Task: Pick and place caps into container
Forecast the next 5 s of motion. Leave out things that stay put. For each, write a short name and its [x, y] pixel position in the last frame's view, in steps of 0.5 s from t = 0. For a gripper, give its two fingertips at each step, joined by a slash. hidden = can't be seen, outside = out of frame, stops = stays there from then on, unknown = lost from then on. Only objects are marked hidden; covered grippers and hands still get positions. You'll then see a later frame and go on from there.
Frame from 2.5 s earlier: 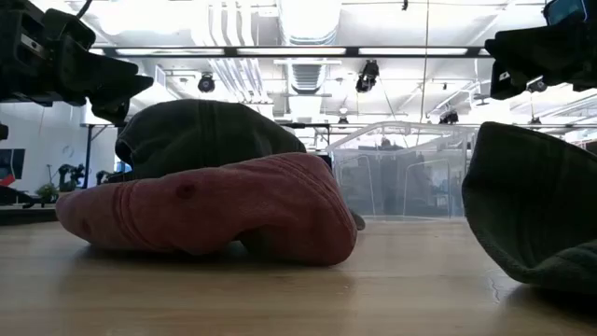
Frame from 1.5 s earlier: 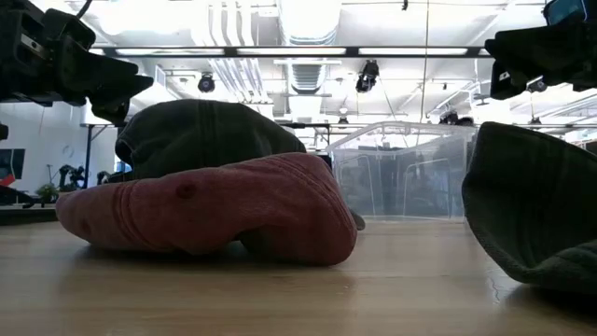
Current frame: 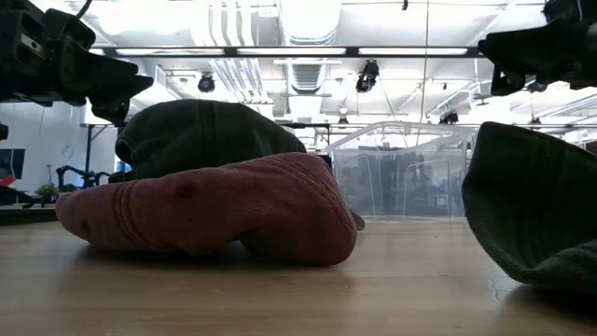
robot's left gripper: [146, 91]/[134, 81] [146, 91]/[134, 81] [146, 91]/[134, 81] [146, 91]/[134, 81] [146, 91]/[134, 81] [151, 93]/[142, 85] [152, 86]/[146, 65] [153, 84]/[152, 62] [141, 64]/[142, 45] [163, 100]/[161, 93] [154, 173]/[150, 167]
robot's right gripper: [486, 39]/[480, 44] [490, 31]/[484, 40] [489, 31]/[484, 41] [489, 31]/[483, 41] [487, 32]/[482, 42] [464, 51]/[463, 59] [460, 61]/[460, 71] [471, 101]/[489, 130] [396, 137]/[419, 171] [352, 160]/[374, 197] [304, 175]/[324, 210]

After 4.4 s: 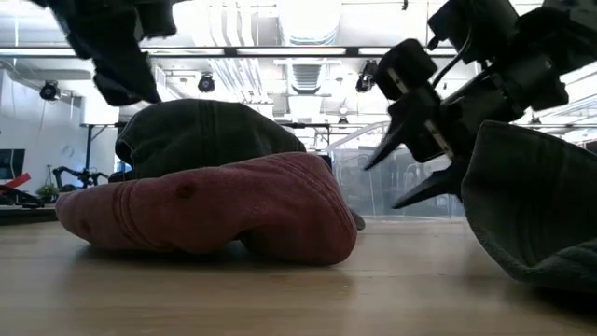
dark green cap: [224, 161] [220, 165] [226, 175] [227, 175] [225, 173] [215, 154] [203, 149] [267, 100] [362, 77] [390, 138] [393, 171]
faded red cap: [216, 209] [216, 209] [250, 215] [262, 216] [272, 217] [285, 216] [306, 212] [343, 211] stops
robot's left gripper: [159, 92]/[157, 83] [152, 158]/[148, 152] [163, 206]/[159, 200] [173, 209]/[169, 203] [182, 204]/[179, 196] [185, 191]/[181, 183] [182, 145]/[179, 136] outside [196, 5]/outside [203, 38]/[205, 26] [205, 52]/[207, 42]
robot's right gripper: [366, 168]/[390, 202] [306, 179]/[327, 215] [312, 193]/[332, 226] [312, 211]/[336, 241] [285, 170]/[302, 200] [255, 114]/[267, 147] [249, 113]/[250, 114] outside [355, 30]/[355, 30] [373, 125]/[375, 127] [414, 66]/[423, 82]

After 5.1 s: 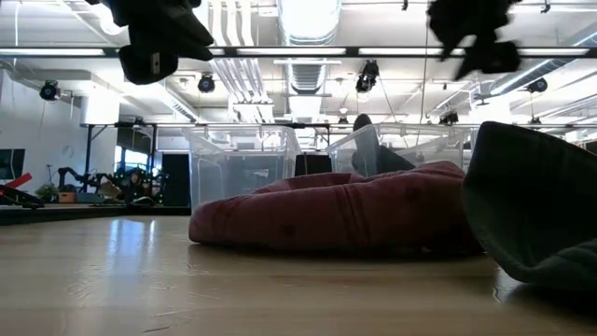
dark green cap: [564, 213] [564, 213] [564, 213] [547, 215] [504, 219] [461, 223] [448, 224] [387, 33] [397, 79] [381, 158] [375, 166]
faded red cap: [343, 211] [343, 211] [343, 211] [329, 210] [295, 209] [261, 207] [254, 207] [254, 207] [254, 207] [254, 207] [263, 208]
clear plastic bin: [397, 172] [397, 172] [397, 172] [397, 172] [397, 172] [397, 172] [397, 172] [397, 172] [397, 172] [391, 172] [382, 172]
robot's left gripper: [205, 52]/[207, 42] [207, 53]/[207, 43] [210, 55]/[211, 45] [210, 57]/[211, 47] [207, 61]/[208, 52] [206, 62]/[208, 53] [209, 66]/[211, 57] [219, 52]/[222, 42] [216, 56]/[219, 47] [194, 113]/[196, 105] [190, 132]/[192, 124]
robot's right gripper: [444, 62]/[455, 79] outside outside outside outside [509, 185]/[545, 218] [474, 199]/[475, 200] outside [421, 43]/[421, 43] [397, 135]/[399, 135] [383, 91]/[399, 97]

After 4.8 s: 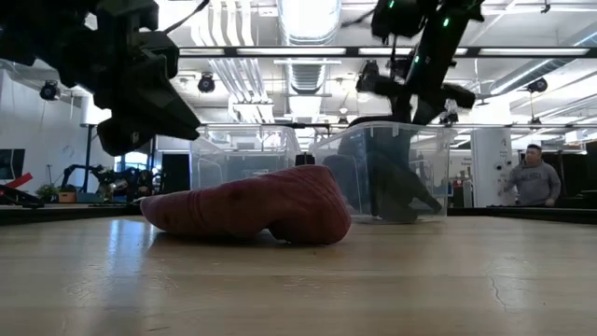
faded red cap: [254, 207] [277, 209] [316, 210] [333, 211] [272, 211] [203, 207] [171, 208] [138, 208] [170, 210] [145, 215] [177, 216]
robot's left gripper: [193, 125]/[195, 117] [179, 187]/[181, 182] [238, 224]/[242, 220] [264, 222]/[268, 217] [143, 254]/[145, 257] [221, 129]/[228, 124] [151, 280]/[154, 277] [114, 141]/[118, 137] [192, 201]/[199, 195] [179, 236]/[184, 232] [212, 223]/[218, 219]
robot's right gripper: [394, 135]/[407, 136] [401, 45]/[415, 68] [415, 159]/[438, 179] [404, 156]/[425, 176] [390, 163]/[413, 184] [382, 167]/[405, 187] [390, 166]/[412, 188] [355, 140]/[376, 169] [341, 162]/[364, 189] [338, 170]/[359, 196] [332, 184]/[353, 215]

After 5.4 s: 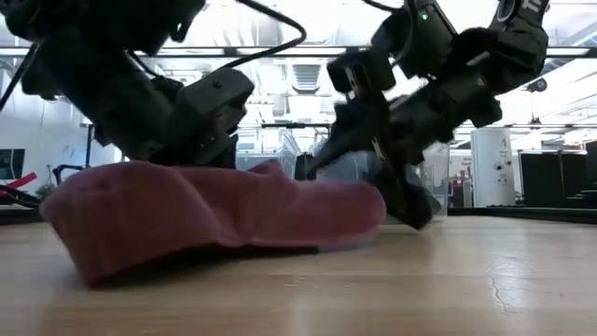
faded red cap: [203, 217] [223, 140] [242, 63] [262, 78] [260, 134] [255, 175] [259, 178] stops
robot's left gripper: [242, 226]/[248, 221] [269, 125]/[275, 115] outside outside outside outside outside outside outside [170, 6]/outside [179, 51]/[177, 42]
robot's right gripper: [308, 175]/[325, 209] [311, 124]/[311, 126] [319, 9]/[319, 9] outside [264, 116]/[266, 117] [256, 45]/[267, 59] outside outside outside [496, 56]/[472, 88] [521, 149]/[498, 169]

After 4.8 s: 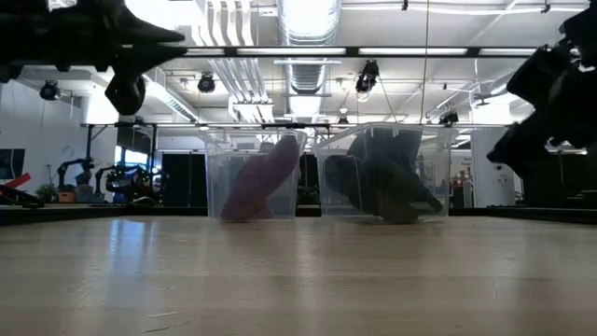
robot's left gripper: [179, 39]/[177, 30] [171, 41]/[167, 34] [159, 63]/[156, 58] [144, 84]/[140, 80] stops
robot's right gripper: [512, 128]/[489, 151] [521, 150]/[498, 170] [521, 150]/[498, 170] [521, 150]/[498, 169] [521, 150]/[498, 169] [521, 149]/[498, 169] [524, 128]/[494, 146] [507, 57]/[480, 73] [518, 50]/[486, 66] [514, 64]/[483, 85] [513, 68]/[483, 89]

